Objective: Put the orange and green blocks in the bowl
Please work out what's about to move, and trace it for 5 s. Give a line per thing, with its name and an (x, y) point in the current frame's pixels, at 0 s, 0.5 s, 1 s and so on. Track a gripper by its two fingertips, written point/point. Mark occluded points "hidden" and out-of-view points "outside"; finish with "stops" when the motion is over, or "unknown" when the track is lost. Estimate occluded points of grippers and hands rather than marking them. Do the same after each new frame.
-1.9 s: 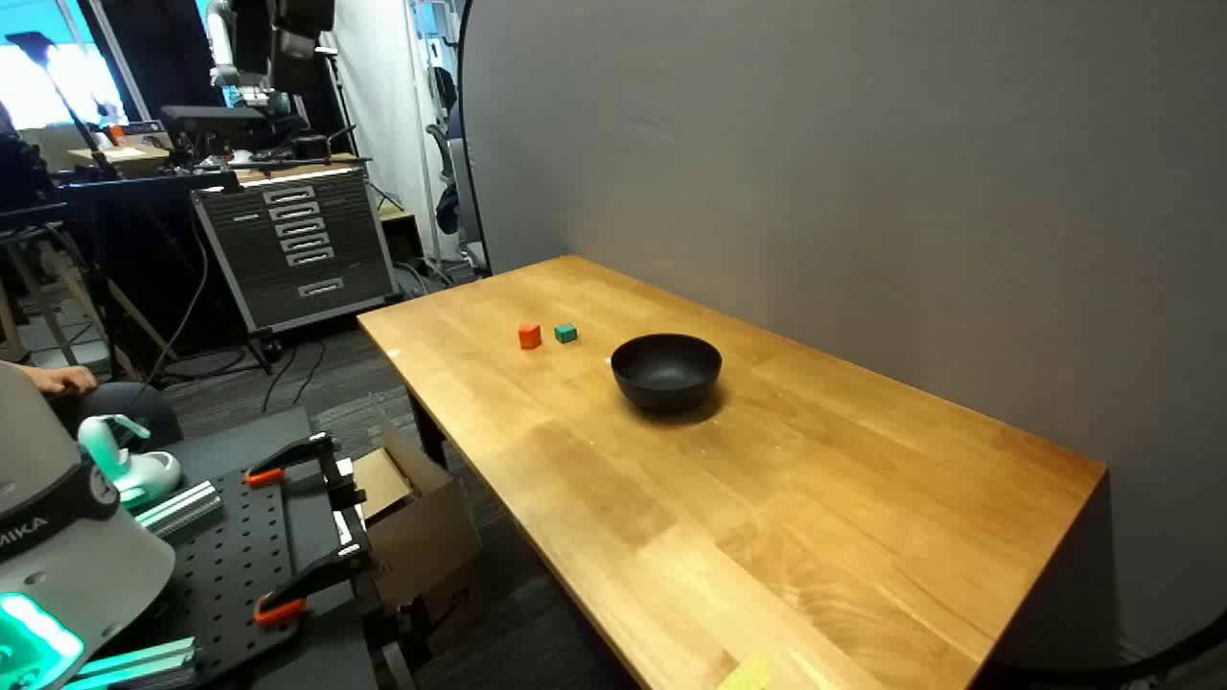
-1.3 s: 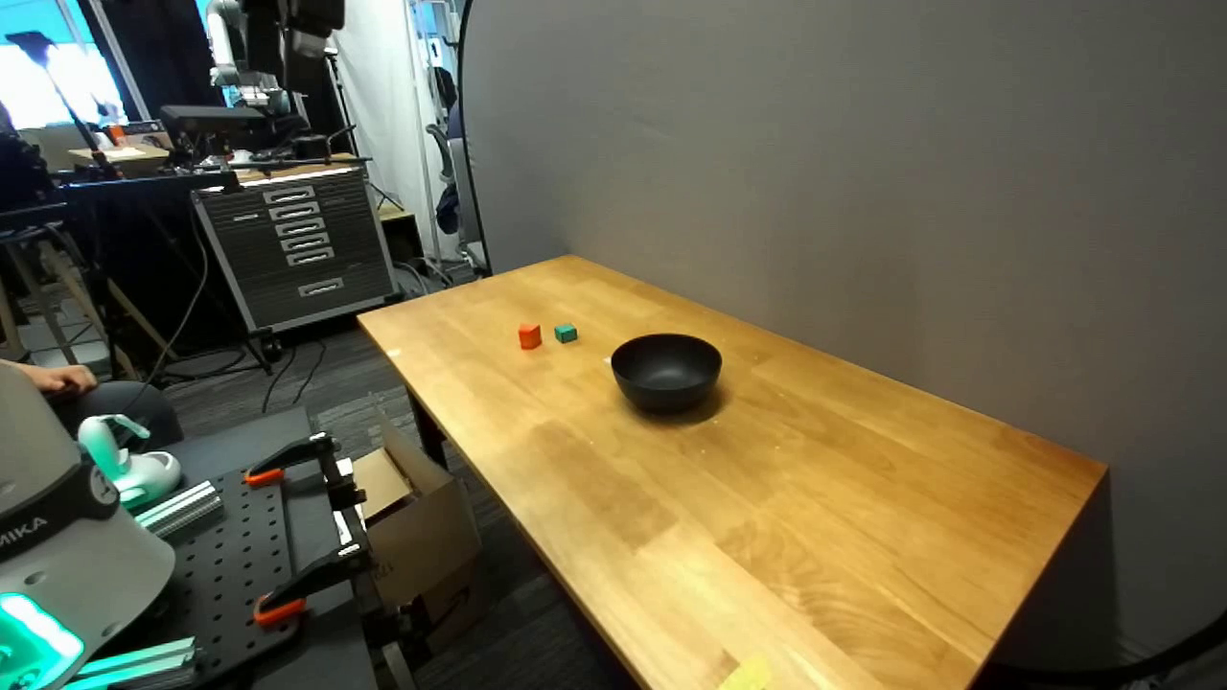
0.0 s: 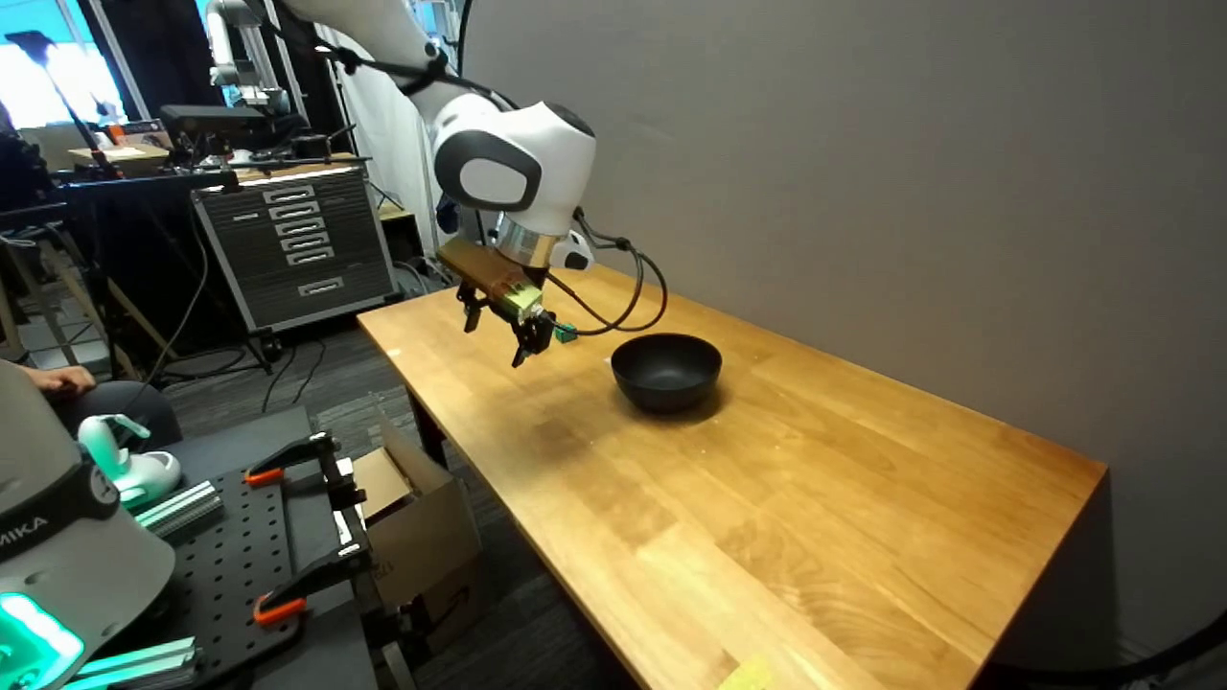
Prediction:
orange block: hidden (529, 335) (529, 335) (529, 335) (529, 335) (529, 335) (556, 340) (605, 335) (641, 299) (649, 317) (647, 358)
gripper: (515, 364)/(471, 333) (555, 380)/(513, 365) (559, 377)/(517, 367) (548, 364)/(506, 358) (548, 355)/(506, 353) (548, 345)/(517, 345) (564, 344)/(544, 344) (625, 347)/(606, 349) (655, 297)/(637, 301) (696, 291)/(680, 298) (701, 307)/(679, 316)

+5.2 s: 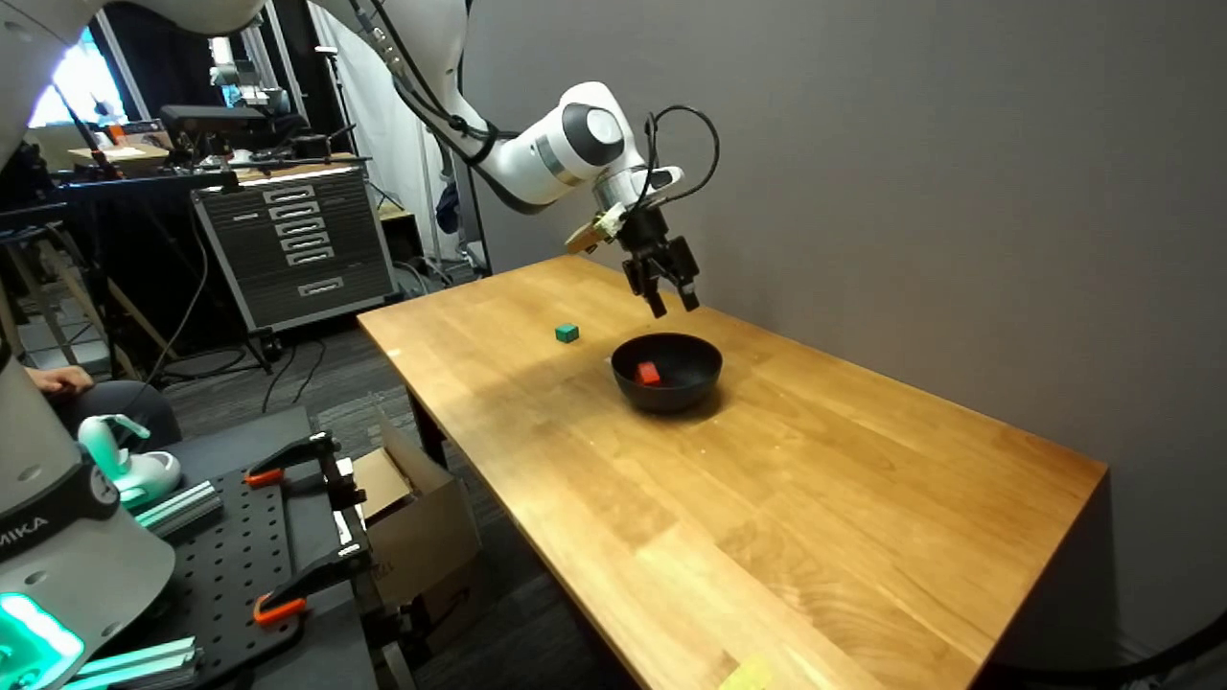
green block: (566, 333) (566, 333) (566, 333) (566, 333) (566, 333) (566, 333) (587, 325) (627, 308) (659, 294) (667, 290) (672, 333)
gripper: (693, 308)/(664, 316) (640, 308)/(605, 301) (593, 324)/(557, 306) (565, 336)/(529, 313) (574, 341)/(537, 324) (582, 342)/(556, 335) (592, 331)/(575, 329) (639, 312)/(623, 312) (691, 289)/(675, 291) (692, 291)/(677, 293) (688, 295)/(658, 294)

